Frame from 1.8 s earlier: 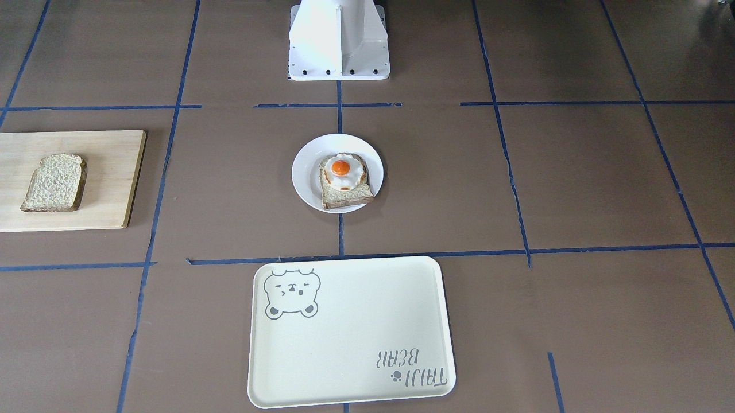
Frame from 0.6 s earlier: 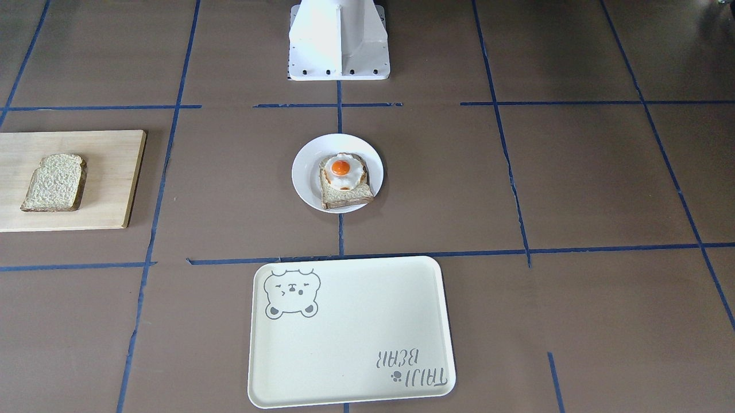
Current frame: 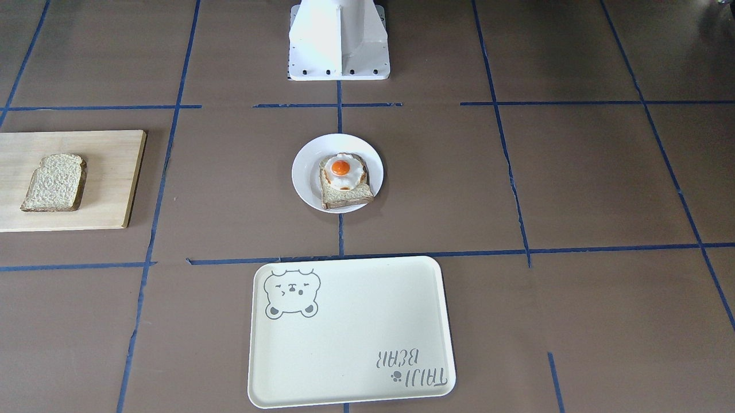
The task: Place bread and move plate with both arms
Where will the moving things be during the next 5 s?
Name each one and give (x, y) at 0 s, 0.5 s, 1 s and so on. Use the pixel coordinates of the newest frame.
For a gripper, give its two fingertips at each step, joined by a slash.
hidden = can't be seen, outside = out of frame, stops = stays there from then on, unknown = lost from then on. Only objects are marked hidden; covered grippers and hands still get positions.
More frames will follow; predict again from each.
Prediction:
robot's right gripper: outside outside outside (16, 178)/outside (40, 178)/(2, 180) (41, 181)/(14, 182) (43, 183)/(21, 184) (41, 184)/(24, 184) (35, 184)/(31, 184) (35, 183)/(33, 184) (28, 176)/(26, 176)

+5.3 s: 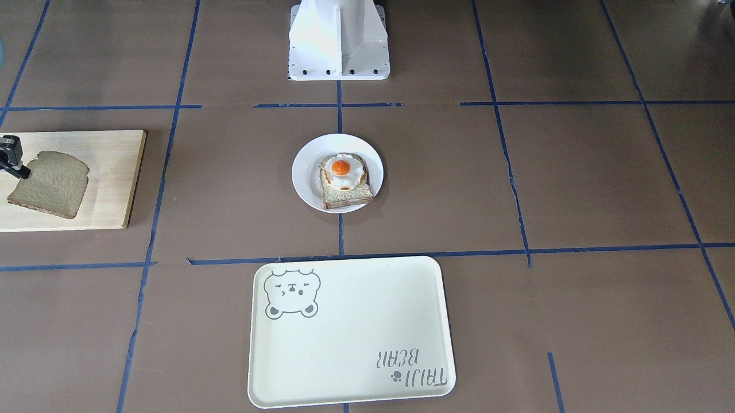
plain bread slice: (51, 185) (104, 187) (170, 186) (261, 178) (344, 170) stops
robot's left gripper: outside outside outside outside outside outside outside outside/(705, 135) (644, 158)/(616, 152) (542, 163)/(516, 160) (449, 152)/(429, 147)
robot's right gripper: (30, 170)/(28, 170) (104, 177)/(103, 178) (238, 164)/(237, 164) (311, 157)/(309, 157) (323, 162)/(322, 163) (320, 169)/(315, 170) (316, 173)/(285, 177) (265, 179)/(220, 180) (175, 183)/(122, 188) (55, 186)/outside outside

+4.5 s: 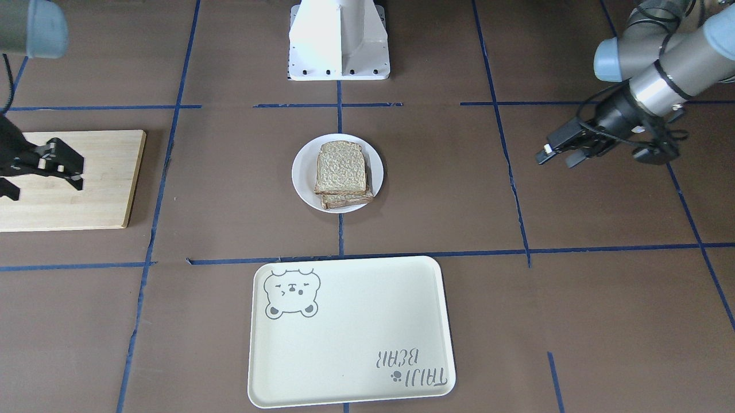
plain bread slice: (341, 169) (341, 169) (341, 169) (341, 169) (341, 169) (341, 169) (339, 169) (336, 169) (333, 171) (327, 177) (320, 183)
white round plate: (338, 173) (338, 173) (338, 173) (338, 173) (338, 173) (338, 173) (336, 174) (334, 174) (332, 175) (329, 179) (325, 183)
dark-crusted bread slice: (346, 184) (346, 184) (346, 184) (346, 184) (346, 184) (346, 184) (344, 184) (342, 184) (339, 186) (337, 191) (334, 196)
robot's left gripper: (548, 164)/(522, 160) (454, 153)/(434, 148) (407, 147)/(389, 143) (390, 157)/(376, 154) (384, 161)/(372, 159) (377, 160)/(367, 159) (373, 158)/(363, 157) (369, 159)/(362, 158) (363, 155)/(361, 155) (363, 155)/(362, 155) (355, 161)/(354, 161)
robot's right gripper: (62, 186)/(4, 196) outside outside outside outside outside outside outside stops

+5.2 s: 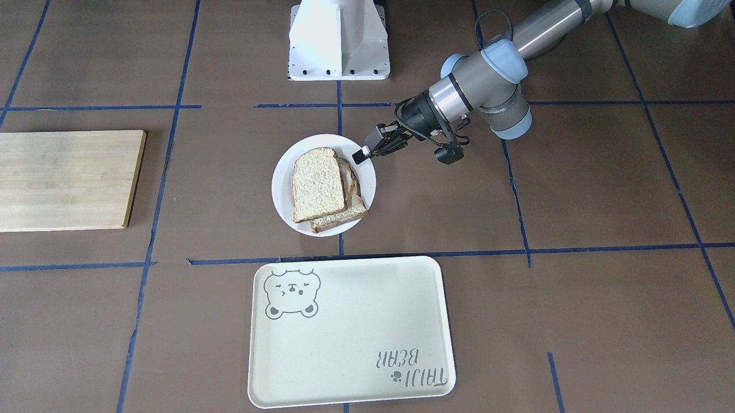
plain bread slice: (318, 185) (332, 273) (344, 334) (350, 340) stops
white round plate: (324, 185) (338, 268) (349, 327) (355, 333) stops
dark-crusted bread slice: (333, 197) (353, 279) (368, 336) (372, 341) stops
fried egg: (332, 182) (347, 265) (359, 322) (364, 327) stops
robot's left gripper: (352, 169)/(351, 169) (352, 234)/(352, 234) (365, 287)/(365, 288) (371, 291)/(370, 294) (425, 265)/(408, 276) (524, 229)/(491, 238) (646, 193)/(599, 197) (713, 187)/(660, 186) outside/(719, 174) outside outside

